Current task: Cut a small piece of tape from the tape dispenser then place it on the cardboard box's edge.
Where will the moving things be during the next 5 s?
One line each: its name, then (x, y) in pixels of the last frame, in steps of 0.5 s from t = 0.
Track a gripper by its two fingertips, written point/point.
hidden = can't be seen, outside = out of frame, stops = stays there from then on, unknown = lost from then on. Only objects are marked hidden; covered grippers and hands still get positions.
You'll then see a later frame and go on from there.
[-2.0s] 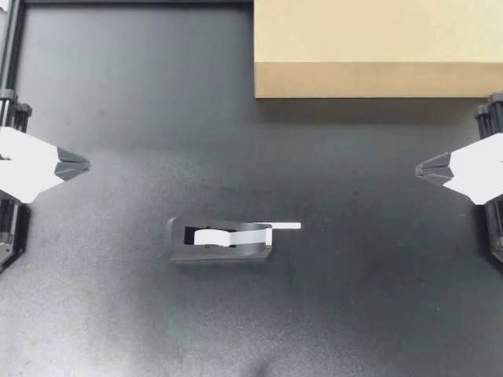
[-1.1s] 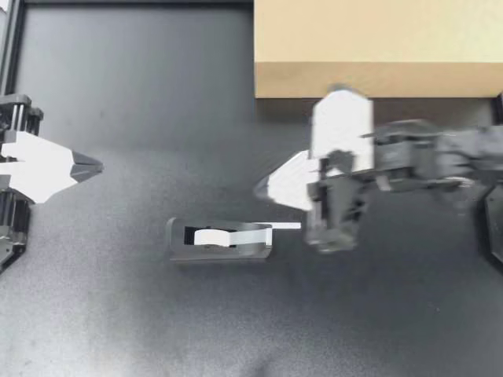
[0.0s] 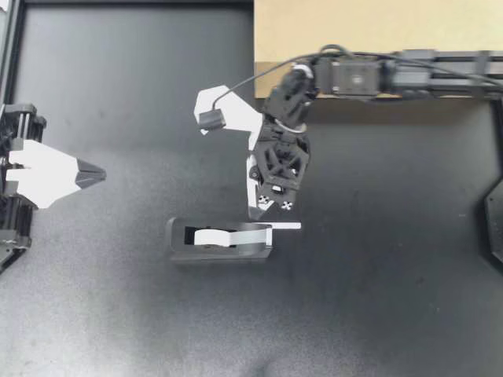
small piece of white tape: (254, 236) (254, 236) (254, 236) (254, 237) (254, 237) (262, 238) (280, 238) (288, 235) (285, 224) (273, 197) (254, 185)
robot's left gripper: (89, 172)/(89, 172) (90, 173)/(90, 173) (90, 174)/(90, 174) (90, 174)/(90, 174) (91, 175)/(91, 175) (91, 176)/(91, 176) (91, 176)/(91, 176) (91, 176)/(91, 176) (92, 176)/(92, 176) (135, 177)/(135, 177) (179, 165)/(179, 191)
robot's right gripper: (255, 210)/(255, 210) (250, 221)/(252, 204) (252, 230)/(255, 213) (253, 240)/(256, 223) (255, 233)/(255, 230) (254, 233)/(255, 230) (282, 234)/(283, 231) (289, 229)/(289, 226) (293, 240)/(293, 238) (283, 186)/(283, 183) (267, 181)/(267, 178)

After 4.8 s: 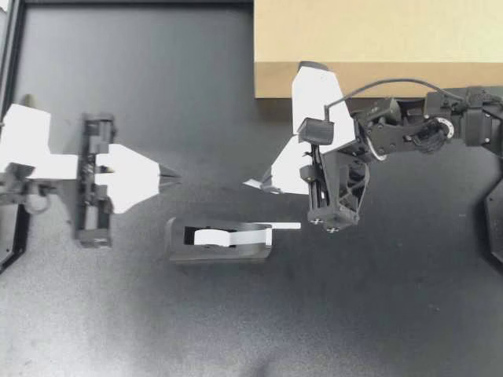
small piece of white tape: (260, 186) (244, 184) (231, 182) (227, 181) (226, 179) (239, 136) (251, 68) (254, 53) stops
robot's left gripper: (162, 175)/(162, 178) (197, 157)/(197, 195) (204, 156)/(205, 193) (206, 162)/(207, 188) (206, 175)/(206, 176) (212, 163)/(212, 163) (236, 59)/(236, 59) (241, 47)/(241, 47) (242, 53)/(242, 53) stops
robot's right gripper: (269, 183)/(269, 180) (256, 177)/(256, 173) (238, 178)/(238, 174) (233, 178)/(233, 174) (233, 178)/(233, 173) (246, 165)/(248, 134) (287, 79)/(299, 51) (283, 46)/(283, 46) (271, 53)/(272, 53) (266, 49)/(266, 49) (260, 42)/(260, 42)

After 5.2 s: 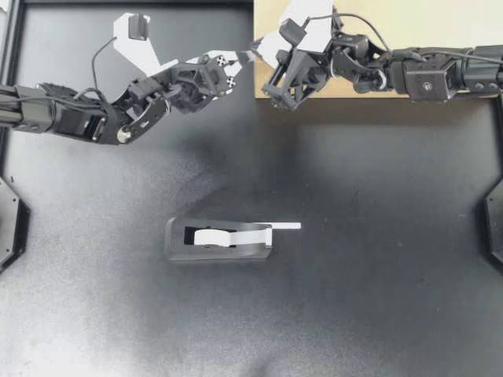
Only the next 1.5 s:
robot's left gripper: (236, 58)/(242, 55) (227, 70)/(240, 69) (223, 104)/(233, 125) (231, 162)/(235, 193)
robot's right gripper: (260, 42)/(260, 42) (263, 31)/(263, 30) (277, 115)/(277, 114) (301, 176)/(301, 175)

